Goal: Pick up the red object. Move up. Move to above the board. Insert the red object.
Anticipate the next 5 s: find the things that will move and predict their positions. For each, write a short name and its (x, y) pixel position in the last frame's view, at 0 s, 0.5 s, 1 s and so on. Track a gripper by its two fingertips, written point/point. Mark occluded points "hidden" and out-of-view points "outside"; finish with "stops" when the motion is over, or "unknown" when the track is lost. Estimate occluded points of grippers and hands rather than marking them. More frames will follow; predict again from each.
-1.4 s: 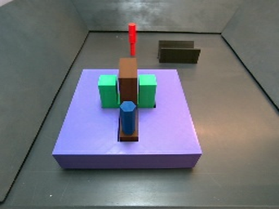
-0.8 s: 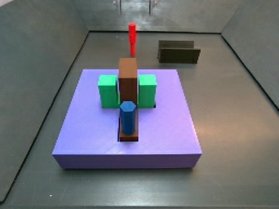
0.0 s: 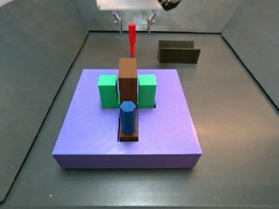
red stepped peg: (132, 38) (132, 38) (133, 38) (131, 38) (131, 38) (131, 28) (131, 5) hidden hidden hidden hidden
gripper: (148, 32)/(122, 32) (147, 35)/(121, 36) (139, 36)/(128, 36) (137, 36)/(125, 36) (136, 36)/(125, 36) (137, 35)/(125, 35) outside outside outside outside outside

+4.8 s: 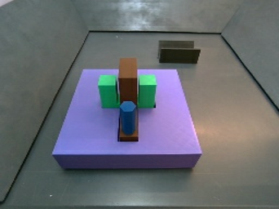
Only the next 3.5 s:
red stepped peg: hidden (129, 1) (124, 20) (126, 36) (128, 45) (129, 53) (129, 60) (129, 66)
gripper: outside outside (132, 14)/(112, 14) (135, 33)/(116, 34) (141, 44)/(122, 44) (137, 50)/(119, 50) (137, 58)/(119, 58) (138, 65)/(121, 64)

